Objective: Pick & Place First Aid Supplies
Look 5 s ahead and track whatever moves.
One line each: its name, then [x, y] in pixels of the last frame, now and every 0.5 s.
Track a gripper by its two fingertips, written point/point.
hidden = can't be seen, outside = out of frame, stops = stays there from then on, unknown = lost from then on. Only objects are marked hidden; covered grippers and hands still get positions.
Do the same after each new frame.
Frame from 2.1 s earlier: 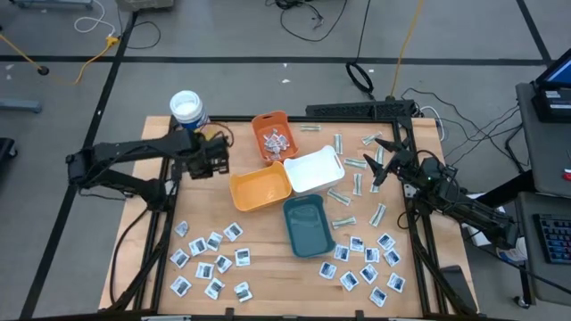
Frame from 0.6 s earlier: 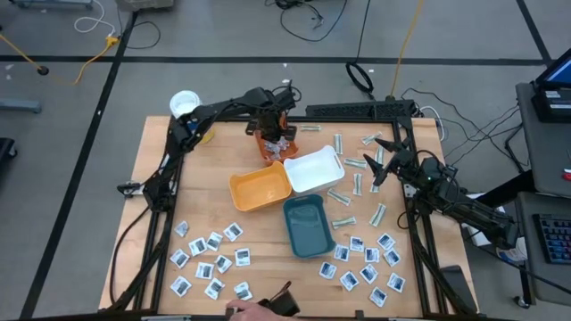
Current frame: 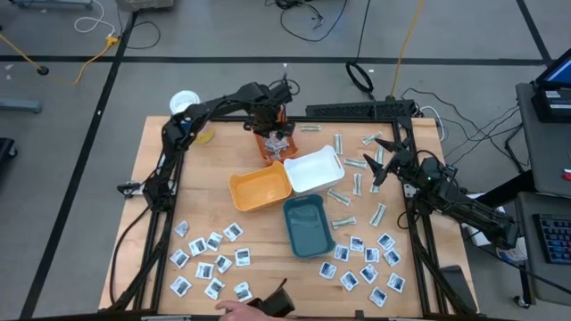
blue and white square packet: [198, 246] [198, 246] [198, 246] [198, 246] [198, 246] [198, 246] [198, 246] [201, 250] [206, 255] stops
robot's left gripper: [268, 138]/[280, 140] [251, 139]/[264, 143] [217, 183]/[230, 191] [190, 212]/[201, 222] [181, 218]/[190, 230] [177, 220]/[185, 231] [184, 230]/[189, 236] [192, 240]/[192, 240] [206, 239]/[206, 239] [199, 250]/[199, 250] [242, 242]/[242, 242]

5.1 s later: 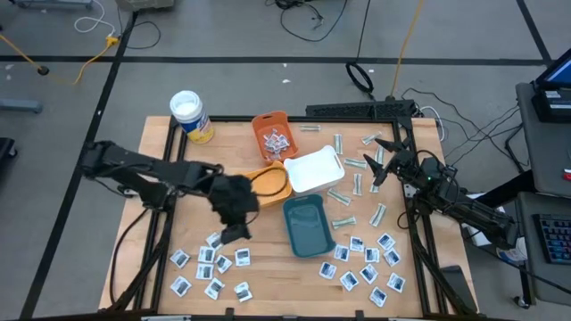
robot's left gripper: [252, 238]/[252, 238] [291, 225]/[291, 225] [314, 215]/[314, 215] [309, 223]/[309, 223] [307, 220]/[310, 226] [305, 215]/[313, 230] [290, 202]/[298, 217] [259, 208]/[265, 224] [227, 214]/[234, 228] [226, 225]/[233, 238] [231, 228]/[238, 240]

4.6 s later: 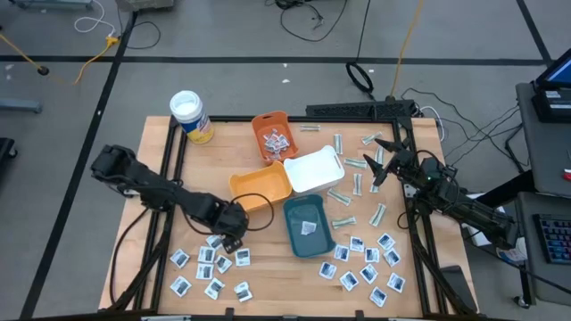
robot's left gripper: [227, 226]/[234, 239] [231, 228]/[237, 240] [225, 231]/[225, 232] [211, 217]/[212, 218] [226, 201]/[226, 201] [256, 181]/[256, 181] [263, 188]/[264, 188] [258, 181]/[267, 195] [230, 193]/[238, 210] [216, 209]/[223, 227] [229, 234]/[235, 254]

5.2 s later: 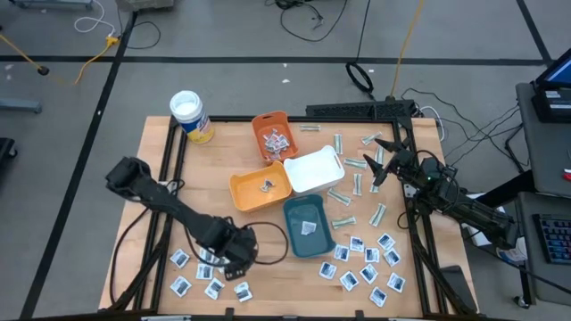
robot's left gripper: [234, 242]/[239, 262] [240, 250]/[243, 270] [242, 253]/[243, 265] [243, 250]/[243, 251] [235, 228]/[235, 229] [242, 198]/[242, 198] [259, 189]/[259, 190] [263, 189]/[264, 189] [261, 183]/[265, 192] [252, 178]/[260, 189] [242, 193]/[250, 204]

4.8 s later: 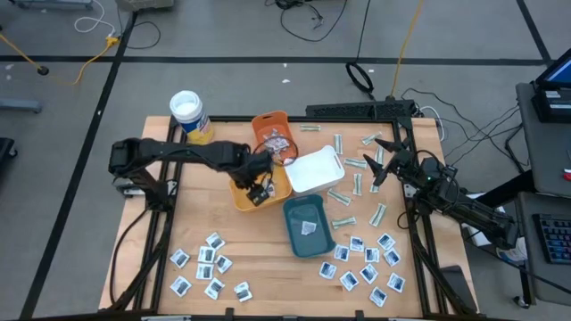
robot's left gripper: [249, 183]/[257, 194] [228, 208]/[236, 218] [211, 224]/[219, 234] [208, 233]/[216, 245] [215, 234]/[222, 246] [214, 238]/[216, 241] [203, 236]/[204, 237] [200, 231]/[200, 231] [228, 206]/[228, 207] [243, 186]/[244, 186] [258, 186]/[259, 186]

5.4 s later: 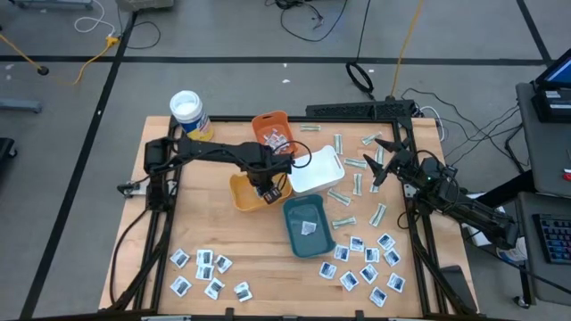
robot's left gripper: [260, 184]/[263, 189] [254, 178]/[260, 192] [241, 190]/[240, 207] [224, 226]/[218, 244] [220, 253]/[213, 272] [227, 257]/[220, 275] [225, 260]/[223, 265] [214, 255]/[213, 255] [209, 240]/[209, 240] [227, 203]/[227, 203] [241, 182]/[241, 182]

